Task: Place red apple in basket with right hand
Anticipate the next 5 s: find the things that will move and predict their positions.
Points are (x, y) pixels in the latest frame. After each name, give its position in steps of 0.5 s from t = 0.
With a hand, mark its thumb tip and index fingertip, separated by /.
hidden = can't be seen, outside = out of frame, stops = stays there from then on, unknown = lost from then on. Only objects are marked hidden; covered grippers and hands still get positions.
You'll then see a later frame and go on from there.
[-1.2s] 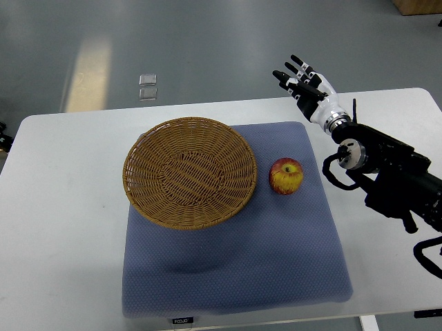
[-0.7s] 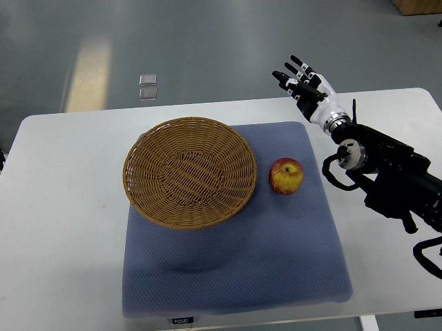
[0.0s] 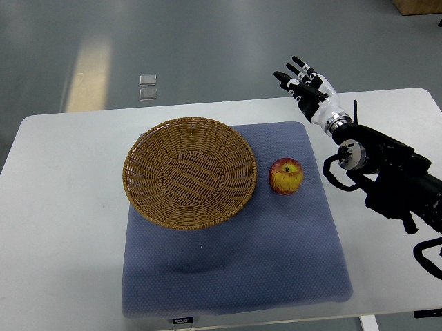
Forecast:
red-yellow apple: (286, 176) (286, 176) (286, 176) (286, 176) (286, 176) (286, 176) (286, 176) (285, 175) (283, 171) (285, 157) (266, 126)
five-fingered robot hand: (276, 74)/(294, 58) (279, 65)/(298, 49) (284, 73)/(293, 42) (276, 101)/(265, 51) (294, 141)/(270, 100) (308, 176)/(273, 142) (302, 188)/(265, 154) (295, 191)/(258, 161) (294, 186)/(262, 163) (296, 173)/(266, 150) (277, 143)/(246, 118)

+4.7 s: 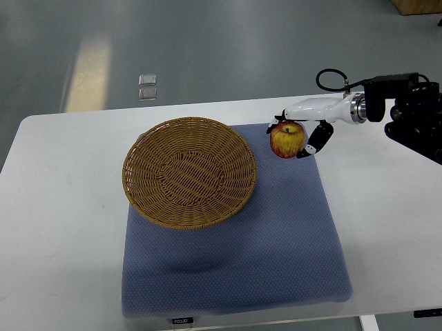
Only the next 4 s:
red-yellow apple: (287, 139) (248, 119) (192, 158) (187, 174) (191, 177) (193, 154) (197, 159) stops
five-fingered robot hand: (298, 156)/(268, 132) (259, 136)/(227, 111) (206, 174)/(171, 151) (199, 191)/(164, 166) (195, 192)/(154, 161) (194, 166)/(154, 129) (196, 112)/(178, 59) (227, 76)/(236, 38) (290, 60)/(306, 47)

